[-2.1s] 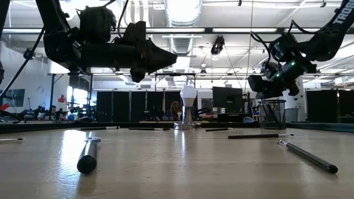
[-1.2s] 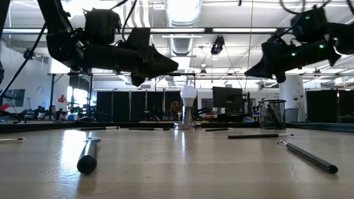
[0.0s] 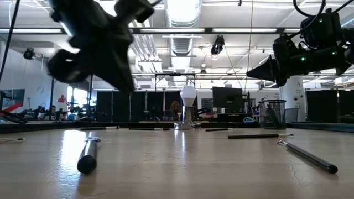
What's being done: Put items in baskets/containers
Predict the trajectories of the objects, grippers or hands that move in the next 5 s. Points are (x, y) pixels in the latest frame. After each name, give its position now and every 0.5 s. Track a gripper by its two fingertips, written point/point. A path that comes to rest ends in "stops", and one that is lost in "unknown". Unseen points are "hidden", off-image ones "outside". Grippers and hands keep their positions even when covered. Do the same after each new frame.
thick black makeup brush: (88, 155) (88, 155) (90, 155) (97, 155) (78, 157) (66, 158) (70, 155) (125, 143) (181, 130) (215, 124) (215, 128)
robot's left gripper: (127, 92)/(130, 90) (84, 110)/(107, 104) (78, 135)/(103, 131) (87, 142)/(96, 140) (84, 122)/(92, 121) (97, 151)/(125, 145) (97, 155)/(105, 156) (131, 90)/(134, 89) (174, 70)/(174, 70) (178, 94)/(178, 93) (175, 109)/(177, 106)
robot's right gripper: (246, 75)/(246, 75) (246, 75)/(246, 75) (247, 76)/(247, 76) (247, 76)/(247, 76) (247, 77)/(247, 77) (247, 77)/(247, 77) (247, 77)/(247, 77) (247, 78)/(247, 78) (244, 74)/(244, 74) (235, 81)/(234, 83) (236, 122)/(231, 121)

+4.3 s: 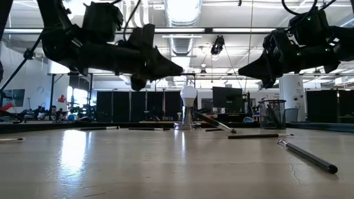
thick black makeup brush: (215, 123) (215, 126) (215, 130) (204, 130) (190, 126) (184, 124) (178, 123) (177, 101) (171, 77) (166, 64) (172, 53)
robot's left gripper: (181, 71)/(181, 71) (176, 107)/(178, 105) (174, 111)/(176, 107) (167, 122)/(170, 118) (166, 124)/(169, 121) (171, 118)/(174, 115) (167, 132)/(171, 130) (170, 118)/(171, 117) (172, 84)/(172, 82) (159, 77)/(159, 75) (174, 65)/(174, 63)
robot's right gripper: (238, 72)/(238, 73) (243, 113)/(240, 114) (230, 134)/(225, 132) (222, 125)/(221, 125) (214, 118)/(214, 118) (208, 113)/(208, 113) (202, 107)/(202, 107) (208, 89)/(208, 89) (220, 77)/(220, 80) (213, 64)/(213, 64) (198, 61)/(198, 62)

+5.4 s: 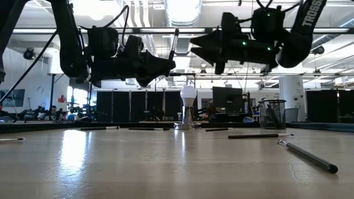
thick black makeup brush: (172, 53) (176, 57) (203, 59) (230, 62) (255, 76) (269, 105) (269, 110) stops
robot's left gripper: (174, 66)/(174, 64) (178, 68)/(178, 67) (181, 68)/(181, 65) (175, 76)/(176, 70) (174, 77)/(175, 71) (174, 77)/(175, 71) (174, 79)/(175, 73) (173, 81)/(173, 80) (150, 87)/(150, 87) (160, 111)/(161, 111) (164, 123)/(165, 123)
robot's right gripper: (190, 41)/(190, 49) (175, 37)/(177, 45) (176, 39)/(176, 41) (208, 40)/(208, 40) (253, 69)/(253, 69) (261, 92)/(261, 92) (260, 91)/(264, 91) (248, 74)/(248, 74) (241, 64)/(241, 64) (240, 61)/(240, 61) (240, 61)/(240, 61)

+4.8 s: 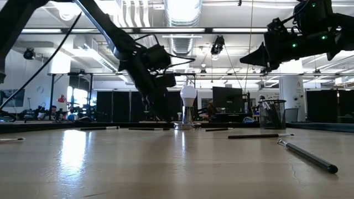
thin black makeup brush: (149, 129) (152, 117) (155, 104) (158, 92) (163, 79) (167, 68) (180, 65) (210, 70) (239, 75) (259, 89) (268, 105)
robot's left gripper: (166, 119)/(167, 119) (163, 130)/(163, 130) (167, 115)/(167, 115) (176, 72)/(176, 72) (178, 53)/(178, 53) (178, 40)/(178, 40) (178, 37)/(178, 37) (177, 37)/(177, 37) (171, 48)/(171, 45) (169, 53)/(169, 51) (169, 53)/(169, 51)
robot's right gripper: (240, 61)/(240, 61) (240, 61)/(240, 61) (240, 61)/(240, 61) (239, 59)/(239, 59) (222, 65)/(222, 65) (187, 55)/(188, 60) (173, 46)/(174, 53) (174, 48)/(174, 49) (222, 61)/(223, 61) (259, 74)/(259, 74) (260, 94)/(260, 94)

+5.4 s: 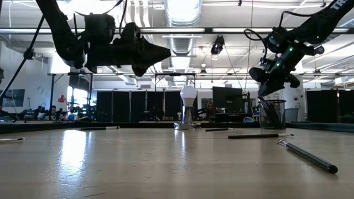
thin black makeup brush: (260, 136) (260, 136) (260, 136) (258, 136) (253, 135) (217, 106) (180, 91) (172, 80) (172, 70) (176, 55) (183, 40)
robot's left gripper: (169, 54)/(169, 52) (169, 60)/(169, 57) (167, 70)/(167, 69) (165, 82)/(165, 82) (163, 88)/(163, 88) (161, 95)/(162, 87) (158, 96)/(157, 88) (149, 101)/(148, 97) (154, 96)/(154, 95) (168, 64)/(168, 64) (184, 56)/(184, 56)
robot's right gripper: (259, 95)/(262, 96) (258, 76)/(259, 76) (273, 94)/(272, 95) (292, 127)/(287, 127) (291, 138)/(291, 138) (241, 95)/(241, 95) (203, 85)/(203, 85) (192, 73)/(192, 73) (209, 66)/(207, 66) (209, 42)/(210, 49) (188, 25)/(189, 36)

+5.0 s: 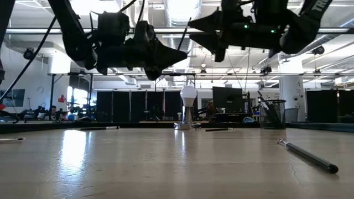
thin black makeup brush: (183, 40) (183, 42) (187, 40) (216, 44) (266, 60) (269, 86) (270, 104) (270, 111) stops
robot's left gripper: (184, 56)/(184, 56) (185, 59)/(185, 59) (184, 66)/(184, 62) (181, 71)/(182, 67) (179, 74)/(180, 70) (179, 74)/(180, 70) (179, 73)/(180, 70) (179, 73)/(180, 70) (179, 74)/(180, 70) (175, 95)/(175, 95) (139, 117)/(139, 117)
robot's right gripper: (188, 25)/(189, 36) (179, 30)/(179, 32) (183, 29)/(183, 29) (210, 32)/(210, 32) (258, 50)/(258, 50) (263, 78)/(263, 78) (261, 94)/(262, 94) (259, 85)/(263, 85) (249, 72)/(249, 72) (245, 61)/(245, 61) (245, 63)/(245, 63)

